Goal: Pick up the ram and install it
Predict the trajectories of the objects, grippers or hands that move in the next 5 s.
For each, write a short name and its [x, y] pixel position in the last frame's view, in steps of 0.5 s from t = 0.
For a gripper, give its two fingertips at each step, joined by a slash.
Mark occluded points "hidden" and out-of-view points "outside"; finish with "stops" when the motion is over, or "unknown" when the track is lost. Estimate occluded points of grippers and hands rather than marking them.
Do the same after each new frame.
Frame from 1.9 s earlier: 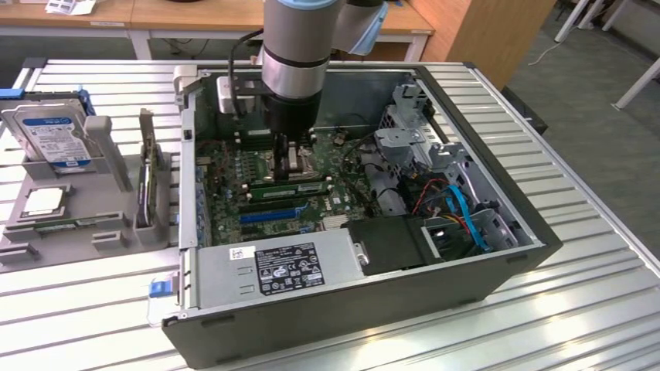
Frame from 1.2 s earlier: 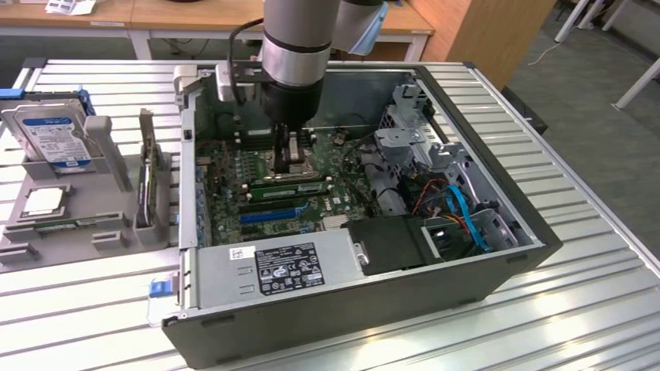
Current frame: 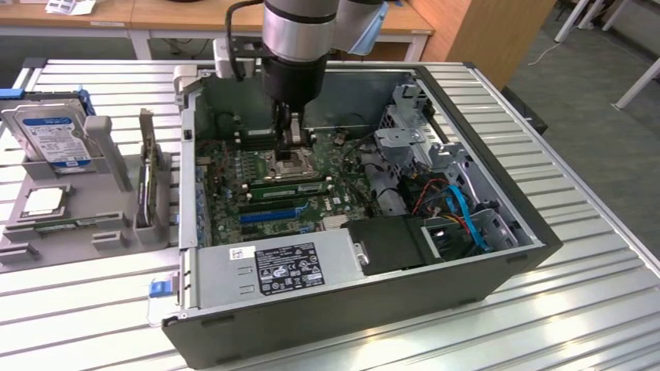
black robot gripper: [284, 161]/[283, 158] [284, 155]/[283, 152] [285, 149]/[284, 146] [285, 145]/[284, 142] [285, 141]/[284, 138] [286, 137]/[285, 134] [287, 137]/[286, 134] [288, 138]/[287, 135] [290, 138]/[289, 135] [293, 138]/[292, 135] [296, 138]/[295, 135]

